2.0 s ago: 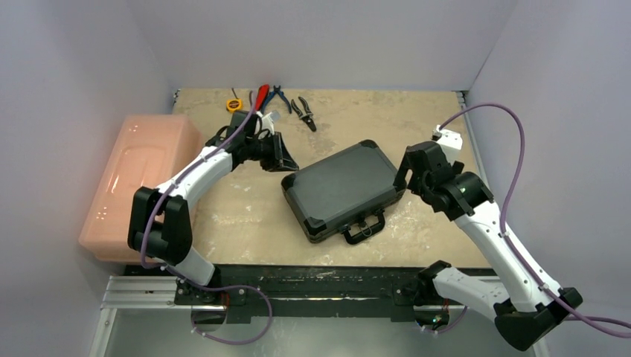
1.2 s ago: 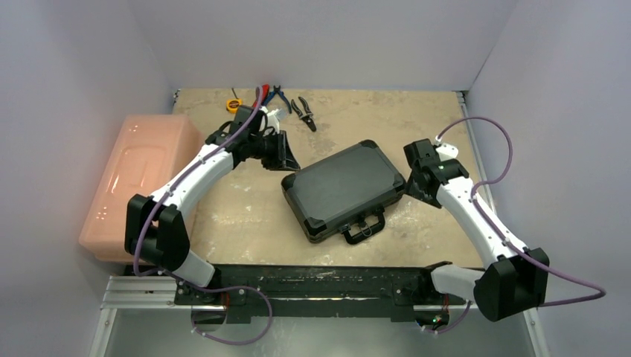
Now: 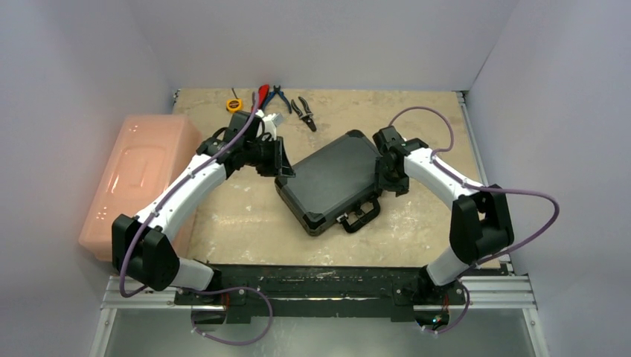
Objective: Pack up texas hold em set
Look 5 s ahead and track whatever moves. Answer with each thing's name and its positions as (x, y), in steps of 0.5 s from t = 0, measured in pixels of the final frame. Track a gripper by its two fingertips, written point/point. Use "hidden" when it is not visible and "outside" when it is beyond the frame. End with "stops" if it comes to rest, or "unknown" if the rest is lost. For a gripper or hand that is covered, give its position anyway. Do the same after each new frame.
black poker case: (334, 180) (325, 171) stops
robot's left gripper: (292, 175)/(294, 175) (291, 176)/(293, 175) (305, 177)/(306, 177) (325, 186)/(325, 187) (329, 178)/(329, 178) (331, 169)/(332, 169) (330, 173)/(330, 174) (324, 187)/(324, 187) stops
robot's right gripper: (380, 194)/(394, 195) (364, 176)/(380, 176) (372, 161)/(397, 164) (380, 181)/(405, 186) (380, 190)/(401, 193) (370, 199)/(388, 202) (368, 215)/(380, 218) (367, 216)/(377, 218) (366, 217)/(370, 218) (362, 212)/(363, 213) (359, 204)/(360, 204)

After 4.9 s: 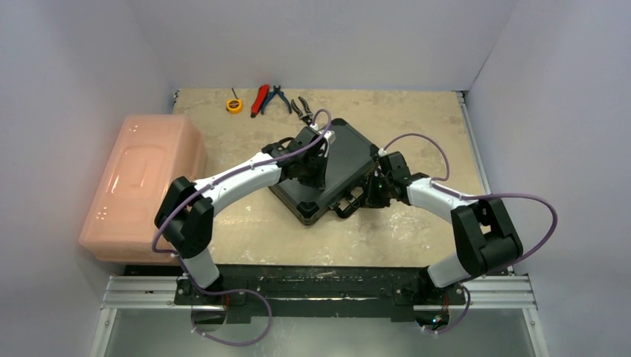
robot's right gripper: (360, 205)/(361, 206) (358, 201)/(359, 201) (353, 191)/(353, 191) (352, 187)/(352, 187) (354, 191)/(354, 191) (356, 193)/(356, 193) (356, 194)/(356, 194) (355, 196)/(355, 196) (355, 198)/(355, 198) stops

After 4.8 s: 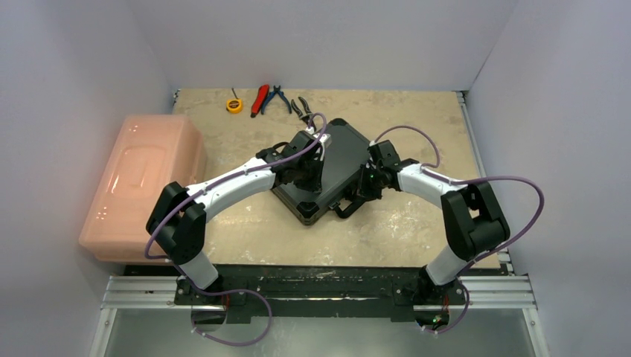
robot's left gripper: (320, 190)/(320, 190) (320, 191)/(320, 191) (320, 191)/(320, 191) (319, 192)/(319, 192) (312, 193)/(312, 193) (294, 176)/(295, 177) (258, 178)/(263, 179) (219, 182)/(247, 183) (213, 185)/(241, 187) (212, 193)/(240, 196) (214, 196)/(242, 200)
robot's right gripper: (352, 200)/(352, 200) (351, 200)/(351, 200) (350, 201)/(350, 201) (350, 201)/(350, 201) (360, 196)/(360, 196) (373, 187)/(375, 188) (372, 176)/(394, 181) (379, 167)/(407, 174) (388, 160)/(415, 168) (393, 163)/(419, 174) (388, 166)/(414, 177)

